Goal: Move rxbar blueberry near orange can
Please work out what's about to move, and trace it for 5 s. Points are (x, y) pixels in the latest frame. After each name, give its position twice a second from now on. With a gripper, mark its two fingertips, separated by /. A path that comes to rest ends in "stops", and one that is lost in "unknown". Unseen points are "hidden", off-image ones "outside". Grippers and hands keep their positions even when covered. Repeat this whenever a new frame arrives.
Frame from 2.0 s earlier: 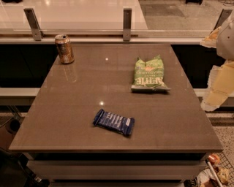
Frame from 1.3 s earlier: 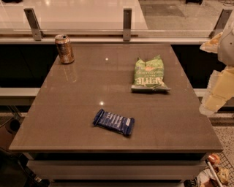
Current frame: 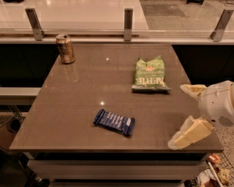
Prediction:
robot gripper with yellow fingers: (171, 146)/(182, 87) (159, 147)/(172, 92) (150, 148)/(165, 94) (138, 147)/(156, 97) (127, 147)/(147, 101) (121, 145)/(142, 99) (116, 145)/(136, 99) (110, 142)/(129, 102) (107, 136)/(122, 105) (108, 130)/(117, 110) (109, 126)/(115, 112)

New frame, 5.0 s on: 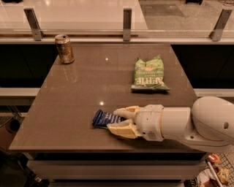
blue rxbar blueberry bar: (113, 121) (114, 115) (117, 101) (119, 83) (114, 67) (108, 58) (107, 57) (101, 51) (91, 47) (87, 51) (86, 54)
robot gripper with yellow fingers: (109, 126)/(115, 112) (109, 120)/(115, 107) (112, 106)/(118, 93) (115, 87)/(121, 75) (110, 71)/(117, 60) (104, 60)/(112, 51) (103, 60)/(111, 50) (97, 54)/(105, 44) (88, 50)/(95, 40) (84, 53)/(90, 44) (82, 55)/(88, 45)

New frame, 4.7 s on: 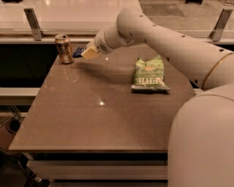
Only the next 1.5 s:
blue rxbar blueberry bar: (86, 52) (86, 56) (87, 59) (88, 61)

